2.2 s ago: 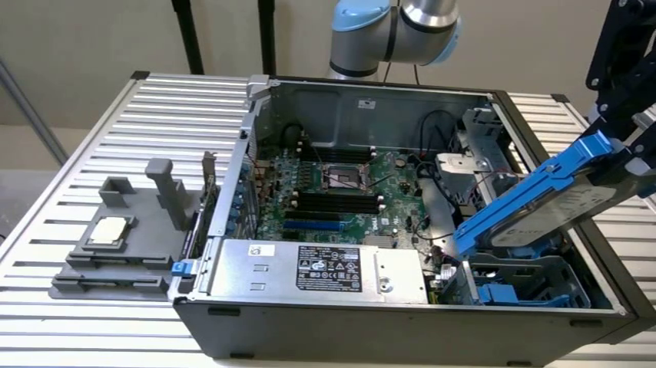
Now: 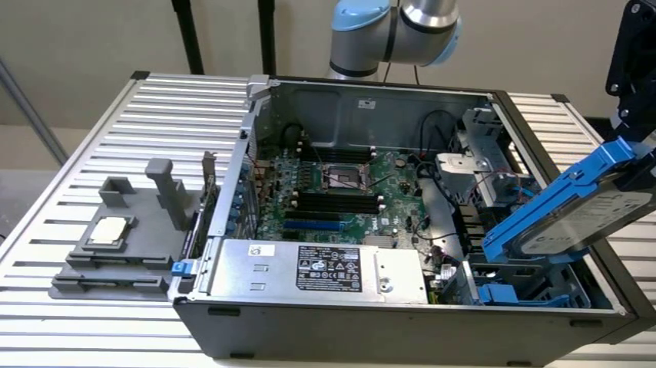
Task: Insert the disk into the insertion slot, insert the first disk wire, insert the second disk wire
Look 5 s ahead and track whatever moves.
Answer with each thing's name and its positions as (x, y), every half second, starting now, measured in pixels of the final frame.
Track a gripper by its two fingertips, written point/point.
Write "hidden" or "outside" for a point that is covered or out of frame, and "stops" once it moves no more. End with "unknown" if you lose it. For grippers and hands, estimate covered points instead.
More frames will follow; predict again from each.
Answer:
hard disk in blue caddy: (582, 209) (581, 213) (580, 217) (579, 220) (576, 221) (573, 223) (571, 225) (568, 227) (566, 229) stops
gripper: (613, 154)/(632, 177) (615, 157)/(634, 180) (609, 161)/(628, 185) (608, 164)/(627, 188) (605, 167)/(623, 190) (597, 169)/(614, 193) (596, 173)/(613, 196) (588, 175)/(604, 199) (586, 178)/(603, 202) (582, 181)/(598, 204) (580, 183)/(596, 207)

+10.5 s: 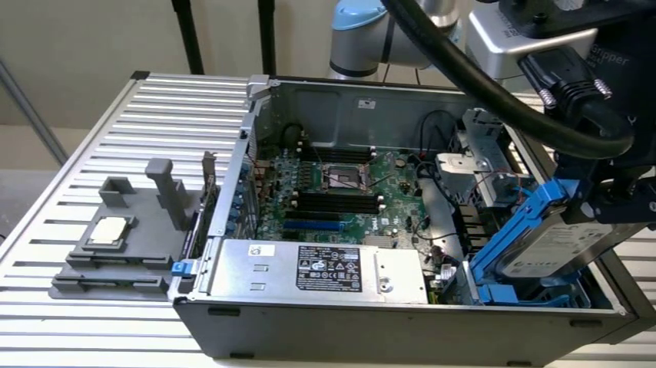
hard disk in blue caddy: (552, 236) (551, 237) (550, 238) (548, 239) (544, 239) (535, 248) (509, 285) stops
gripper: (568, 189)/(582, 212) (566, 191)/(580, 213) (564, 193)/(578, 215) (562, 195)/(575, 217) (559, 194)/(572, 216) (557, 192)/(569, 214) (554, 188)/(571, 217) (554, 187)/(571, 217) (560, 189)/(577, 218) (566, 192)/(581, 219) (577, 204)/(580, 208)

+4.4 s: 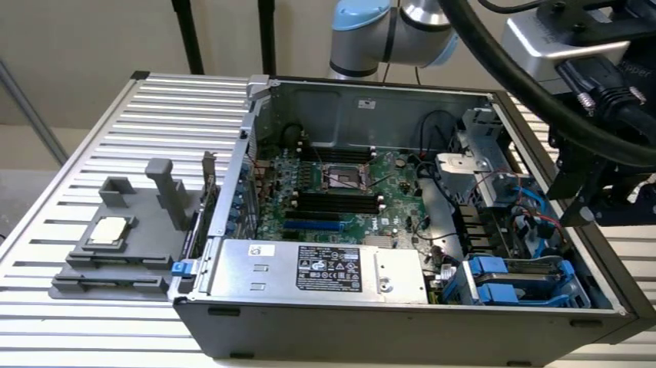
gripper: (564, 192)/(580, 219) (578, 204)/(580, 208) stops

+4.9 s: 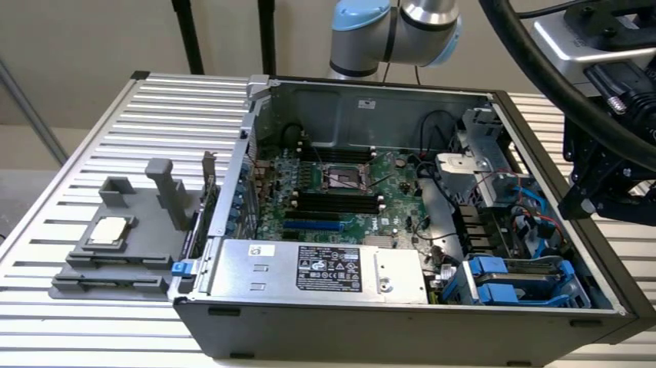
gripper: (578, 208)/(578, 209) (578, 208)/(578, 209) (577, 208)/(578, 209) (578, 208)/(578, 209) (583, 213)/(584, 213) (591, 219)/(591, 220) (604, 224)/(604, 225) (598, 228)/(598, 229) (590, 232)/(591, 232) (580, 230)/(581, 231) (570, 228)/(570, 229)

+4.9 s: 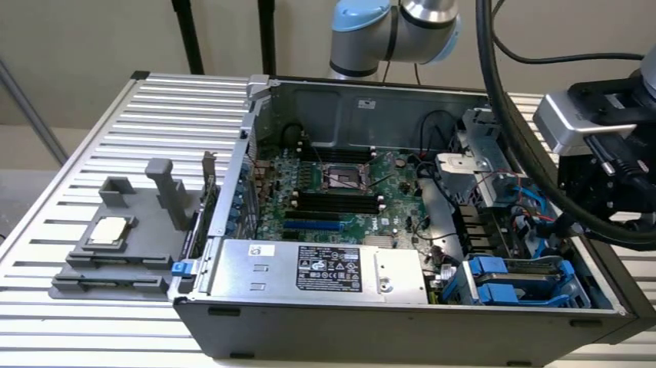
gripper: (572, 228)/(572, 229) (562, 229)/(562, 229) (552, 229)/(553, 231) (545, 221)/(555, 238) (539, 220)/(549, 237) (536, 223)/(546, 240) (542, 234)/(552, 252) (548, 242)/(558, 261) (556, 244)/(566, 263) (561, 246)/(572, 264) (563, 246)/(573, 265)

